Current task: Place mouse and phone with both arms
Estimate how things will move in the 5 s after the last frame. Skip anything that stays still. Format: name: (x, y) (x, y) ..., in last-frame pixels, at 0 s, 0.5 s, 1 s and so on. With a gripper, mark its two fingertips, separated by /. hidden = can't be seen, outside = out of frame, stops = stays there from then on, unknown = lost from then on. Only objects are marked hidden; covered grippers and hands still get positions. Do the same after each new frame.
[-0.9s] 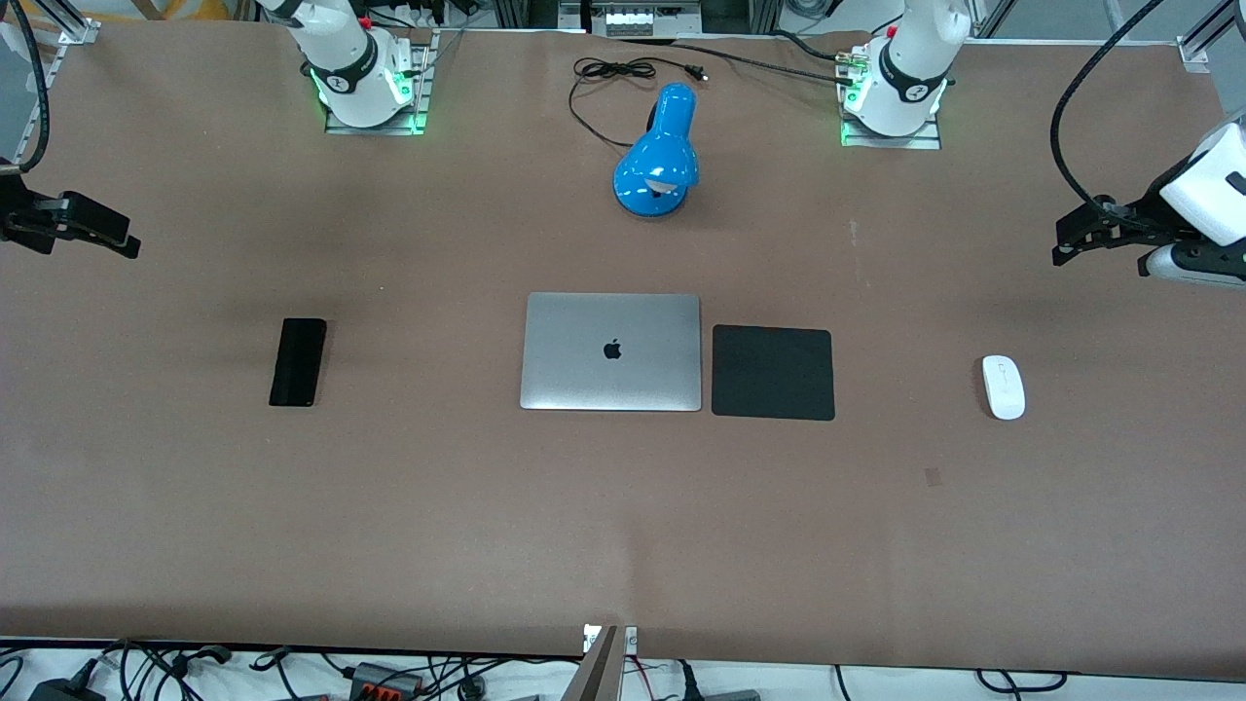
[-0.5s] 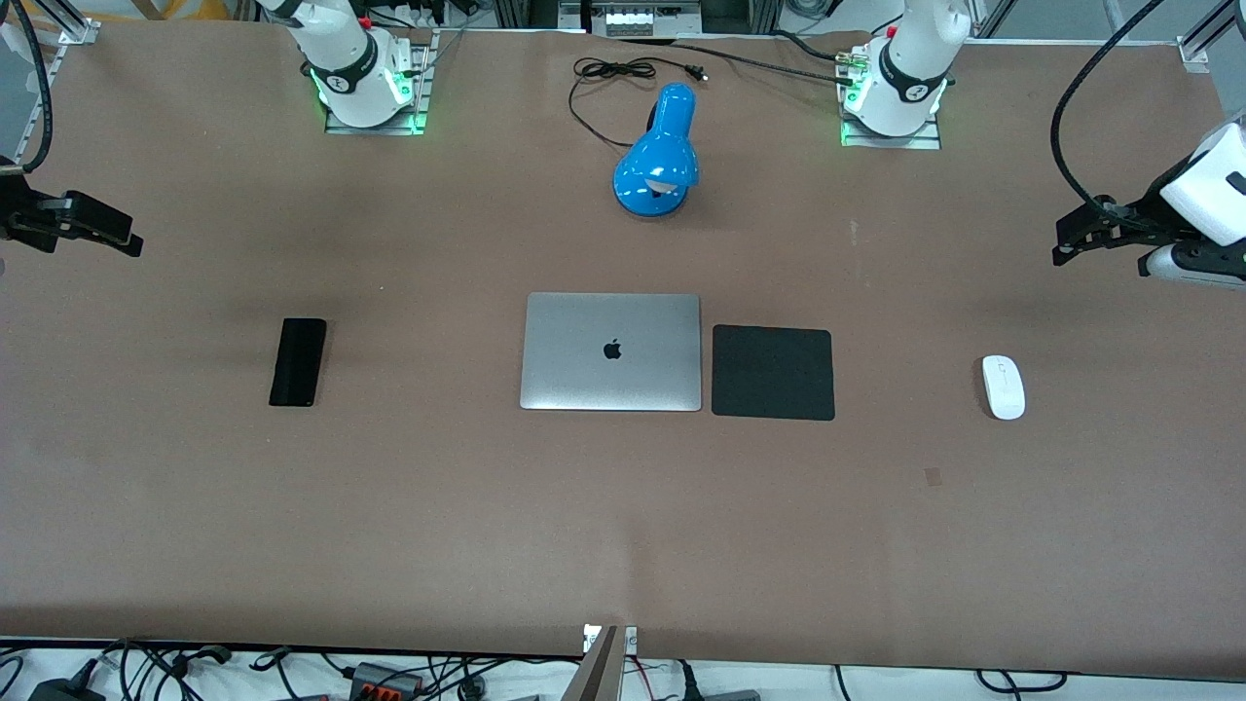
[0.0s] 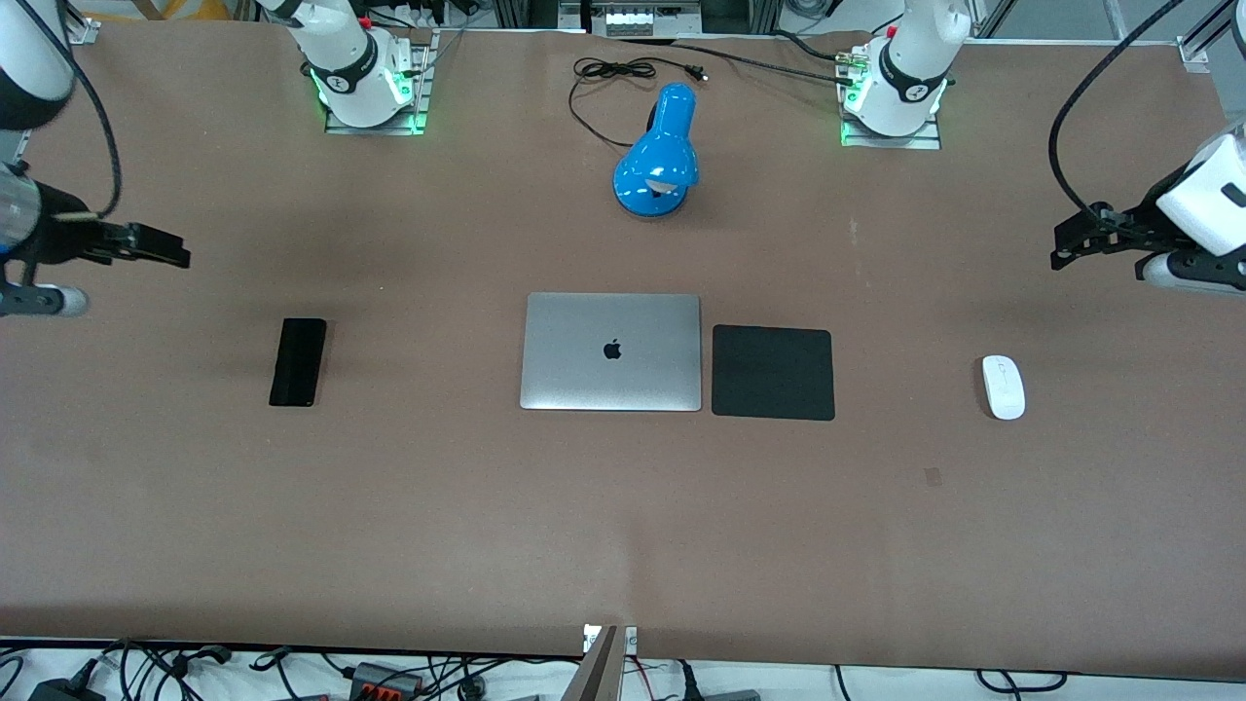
black phone: (298, 362) (298, 362) (298, 362) (298, 362) (298, 362) (298, 362) (298, 362) (299, 363) (321, 368) (389, 371) (441, 367)
white computer mouse: (1003, 386) (1003, 386) (1003, 386) (1003, 386) (1003, 386) (1007, 388) (1037, 384) (1029, 349) (903, 338) (820, 343) hidden
robot's left gripper: (1055, 264)/(1132, 274) (1025, 335)/(1089, 338) (1018, 400)/(1075, 401) (989, 394)/(1042, 396) (981, 393)/(1033, 395) (987, 397)/(1021, 398) (1019, 388)/(1056, 390) (1013, 350)/(1055, 355) (871, 344)/(911, 344) (786, 359)/(824, 358) (772, 381)/(807, 380)
robot's right gripper: (114, 258)/(184, 261) (210, 307)/(267, 308) (263, 329)/(313, 329) (264, 351)/(313, 349) (255, 360)/(305, 358) (270, 359)/(319, 355) (273, 357)/(322, 354) (279, 358)/(318, 355) (294, 364)/(334, 360) (387, 362)/(428, 361) (438, 358)/(477, 357)

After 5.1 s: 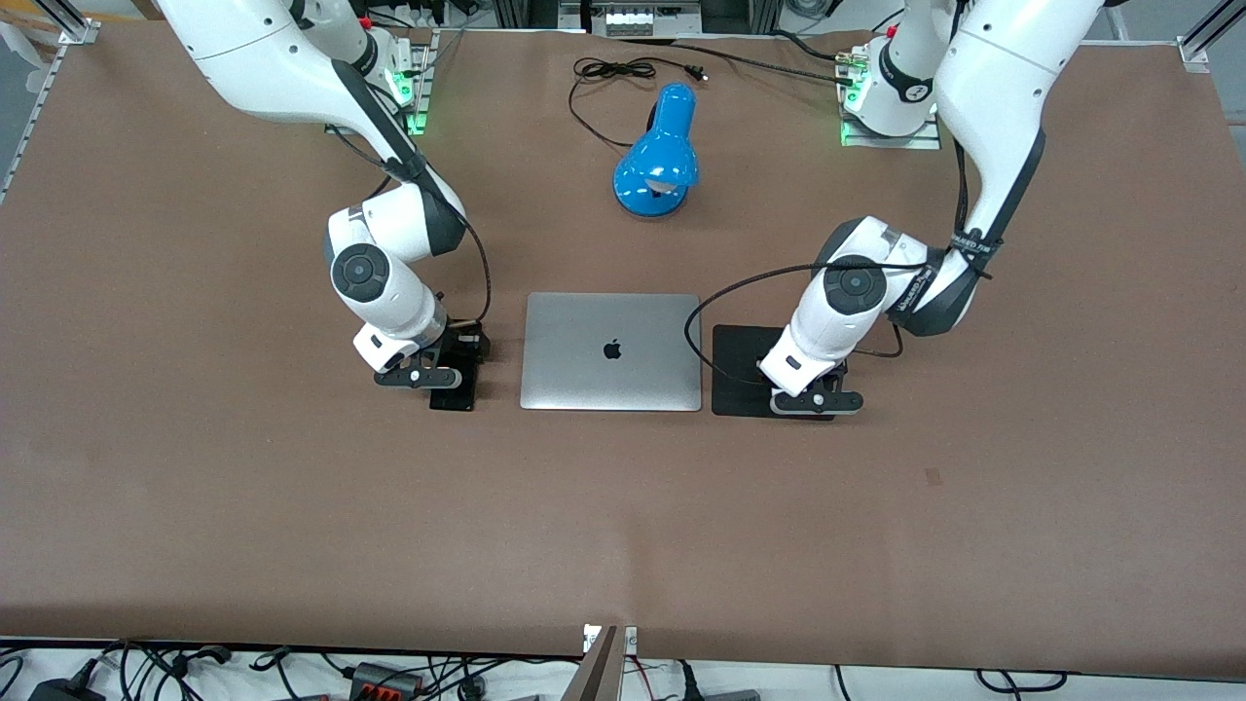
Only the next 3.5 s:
robot's left gripper: (768, 385)/(801, 385) (763, 388)/(797, 388) (782, 389)/(837, 387) (865, 351)/(935, 353) (1017, 303)/(1089, 312) (1021, 249)/(1098, 261) stops
robot's right gripper: (438, 358)/(477, 358) (408, 369)/(458, 372) (252, 374)/(312, 381) (62, 308)/(130, 328) (62, 286)/(136, 296) (49, 270)/(126, 280) stops

